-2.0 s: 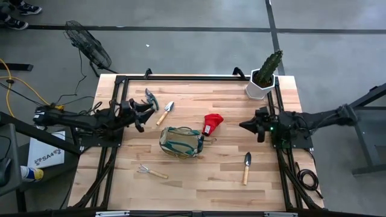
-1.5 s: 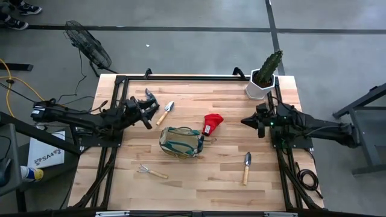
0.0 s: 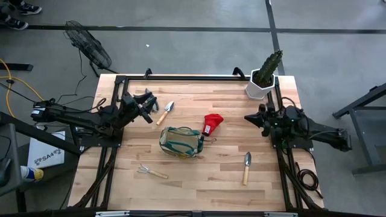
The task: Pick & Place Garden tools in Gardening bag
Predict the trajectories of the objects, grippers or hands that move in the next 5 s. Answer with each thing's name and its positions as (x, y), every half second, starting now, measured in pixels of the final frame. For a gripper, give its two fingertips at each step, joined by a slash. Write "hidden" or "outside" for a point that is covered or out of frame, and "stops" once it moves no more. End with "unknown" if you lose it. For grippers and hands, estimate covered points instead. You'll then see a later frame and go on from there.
robot's left gripper: (153, 93)/(157, 98) (148, 90)/(153, 94) (141, 90)/(148, 92) (145, 101)/(150, 104) (143, 100)/(147, 104) (140, 98)/(145, 101) (143, 93)/(145, 98) (142, 97)/(142, 103) (144, 98)/(143, 104) stops

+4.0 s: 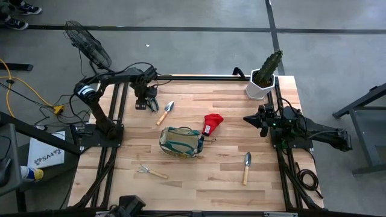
robot's left gripper: (144, 98)/(143, 104) (144, 101)/(143, 106) (144, 100)/(143, 103) (145, 102)/(145, 102) (147, 106)/(147, 106) (146, 98)/(146, 98) (145, 94)/(145, 94) (146, 90)/(146, 90) (138, 75)/(138, 75) (135, 71)/(135, 71) (138, 83)/(138, 83)

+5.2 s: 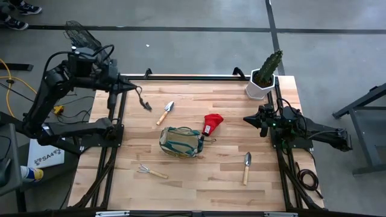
green pruning shears: (145, 105) (145, 120) (136, 118) (140, 131) (143, 133) (142, 131) (146, 130) (150, 129) (155, 129) (155, 131) (155, 133)
robot's left gripper: (137, 88)/(137, 88) (133, 98)/(133, 98) (131, 104)/(131, 104) (129, 109)/(129, 109) (129, 110)/(129, 110) (132, 110)/(132, 110) (139, 112)/(139, 112) (146, 114)/(146, 114) (149, 114)/(149, 114) stops

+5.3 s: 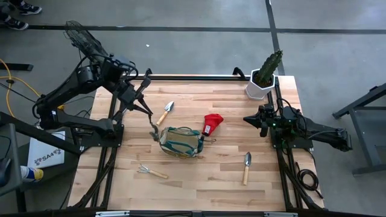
robot's left gripper: (152, 115)/(152, 115) (155, 119)/(155, 119) (154, 119)/(154, 119) (157, 122)/(157, 122) (158, 121)/(158, 121) (160, 116)/(160, 116) (160, 114)/(160, 114) (158, 115)/(158, 115) (157, 119)/(157, 119) (161, 121)/(161, 121) (156, 128)/(156, 128)

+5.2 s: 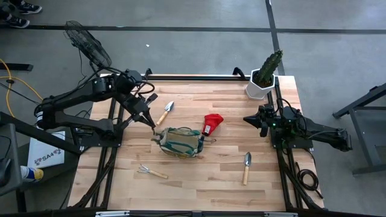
robot's left gripper: (154, 128)/(154, 128) (157, 125)/(157, 125) (160, 121)/(160, 121) (161, 123)/(161, 123) (161, 123)/(161, 123) (164, 112)/(161, 119) (162, 108)/(158, 118) (162, 107)/(158, 120) (160, 108)/(157, 120) (158, 111)/(155, 121) (150, 106)/(152, 115)

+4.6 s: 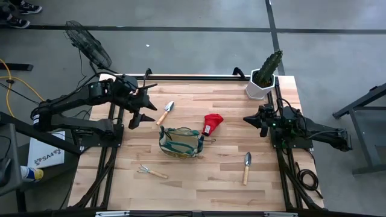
small trowel with wooden handle: (166, 113) (166, 113) (166, 113) (166, 113) (166, 113) (166, 113) (166, 113) (167, 113) (168, 113) (170, 107) (173, 96)
robot's left gripper: (157, 111)/(155, 120) (149, 105)/(151, 113) (147, 111)/(151, 118) (150, 112)/(155, 118) (151, 113)/(155, 119) (155, 117)/(159, 122) (157, 119)/(161, 124) (157, 119)/(161, 125) (158, 120)/(161, 124) (158, 122)/(159, 123) (156, 113)/(157, 115)

